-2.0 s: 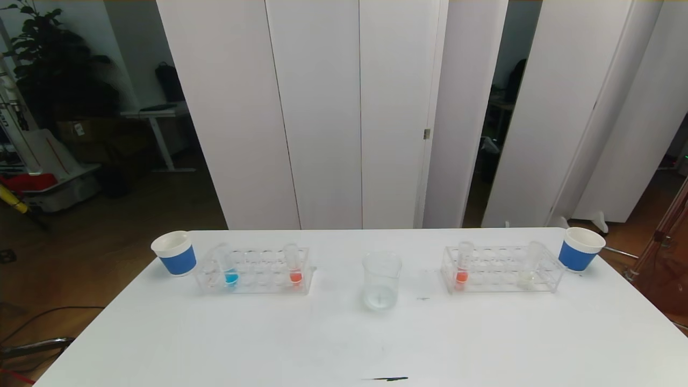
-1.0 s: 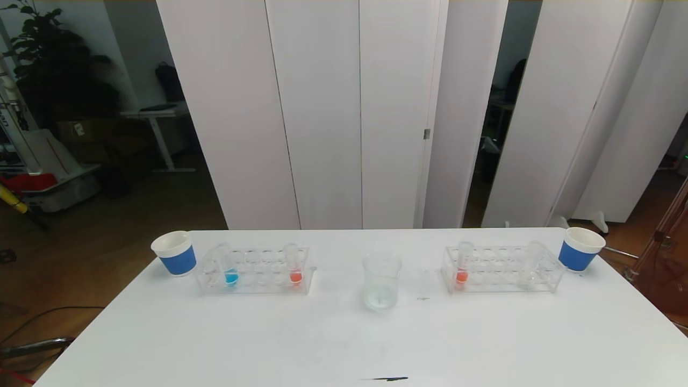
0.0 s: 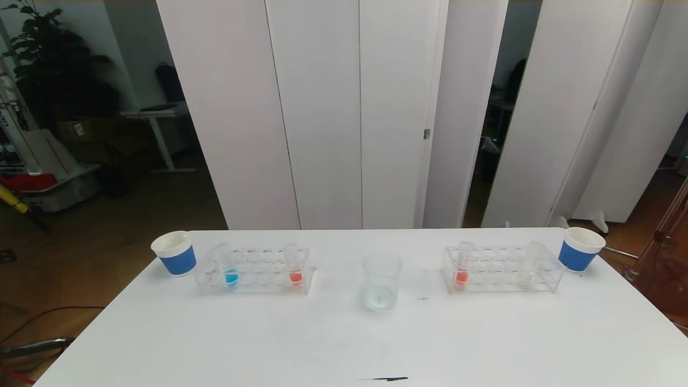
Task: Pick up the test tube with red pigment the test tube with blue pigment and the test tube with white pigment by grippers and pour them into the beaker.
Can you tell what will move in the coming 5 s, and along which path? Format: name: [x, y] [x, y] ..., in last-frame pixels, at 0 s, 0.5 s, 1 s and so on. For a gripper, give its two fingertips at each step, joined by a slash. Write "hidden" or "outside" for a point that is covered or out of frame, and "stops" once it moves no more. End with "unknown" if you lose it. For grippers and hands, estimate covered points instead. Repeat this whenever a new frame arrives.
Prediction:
right gripper: outside outside outside outside outside outside [532, 224]/[568, 220] [490, 241]/[546, 234] [470, 264]/[526, 258] [452, 259]/[501, 254] [436, 253]/[484, 250]

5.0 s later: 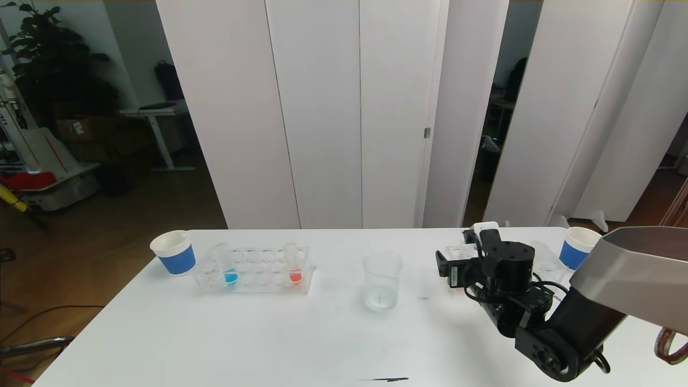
test tube with red pigment: [463, 266] [463, 266] [463, 266] [464, 264] [468, 253] [475, 229] [477, 192] [468, 177] [454, 185] [437, 188] [423, 198]
right gripper: [436, 253]/[484, 250] [440, 251]/[478, 250] [447, 250]/[474, 249] [453, 247]/[472, 247] [456, 237]/[475, 237] [463, 213]/[482, 214] [467, 174]/[485, 174] [456, 159]/[473, 159] [437, 170]/[456, 168] [417, 176]/[435, 173] [398, 191]/[414, 184]

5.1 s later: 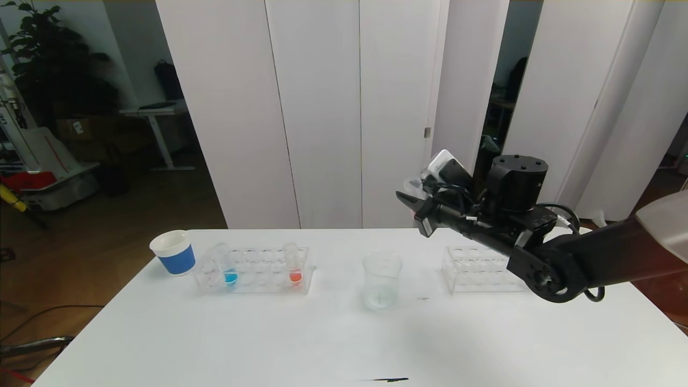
test tube with red pigment: [421, 200] [414, 199] [408, 199] [403, 199] [400, 198] [398, 196] [397, 191] [397, 186] [396, 180] [395, 172] [409, 152]
right gripper: [396, 193]/[412, 186] [388, 198]/[400, 184] [384, 203]/[390, 185] [382, 205]/[384, 187] [381, 207]/[382, 189] [381, 205]/[381, 189] [381, 201]/[381, 186] [382, 197]/[382, 183] [380, 191]/[380, 177] [378, 184]/[378, 169] [392, 160]/[393, 143]

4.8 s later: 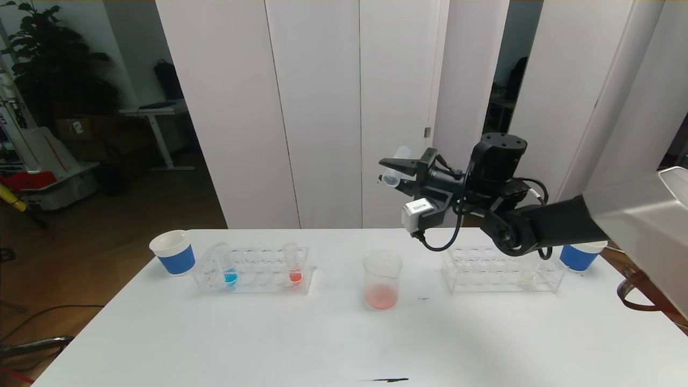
test tube with red pigment: [397, 167] [427, 130] [449, 133] [459, 170] [469, 196] [511, 177] [555, 167] [599, 165] [621, 179] [612, 208] [599, 227]
right gripper: [378, 177]/[378, 162] [412, 133]/[415, 114] [429, 129]/[445, 120] [448, 155]/[465, 152] [459, 178]/[478, 178] [502, 158]/[520, 159] [546, 148]/[564, 150] [592, 146]/[611, 150] [615, 161]/[633, 166] [607, 191]/[624, 196] [578, 214]/[616, 216]

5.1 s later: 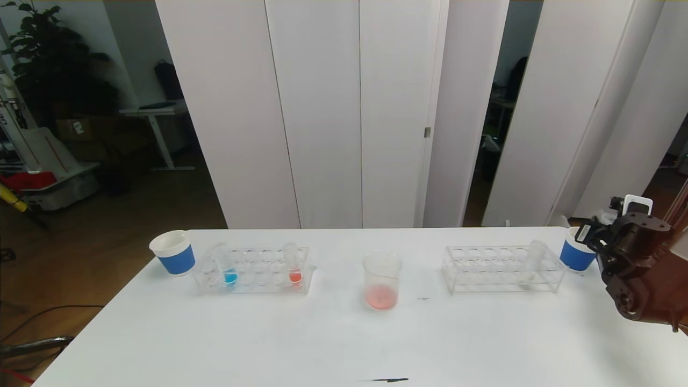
test tube with red pigment: [595, 231] [586, 241] [581, 247] stops
right gripper: [569, 219]/[614, 220] [568, 219]/[616, 220] [572, 215]/[624, 214] [603, 181]/[656, 182] [626, 156]/[679, 159] outside outside outside outside outside outside

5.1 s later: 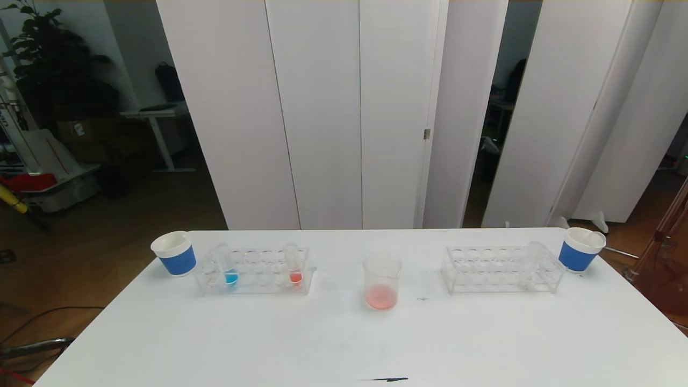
left gripper: outside outside outside outside outside [29, 232]/[104, 230] [106, 234]/[180, 235] [151, 258]/[213, 259] [167, 259]/[225, 258] [181, 257]/[236, 255] [196, 256]/[246, 253]

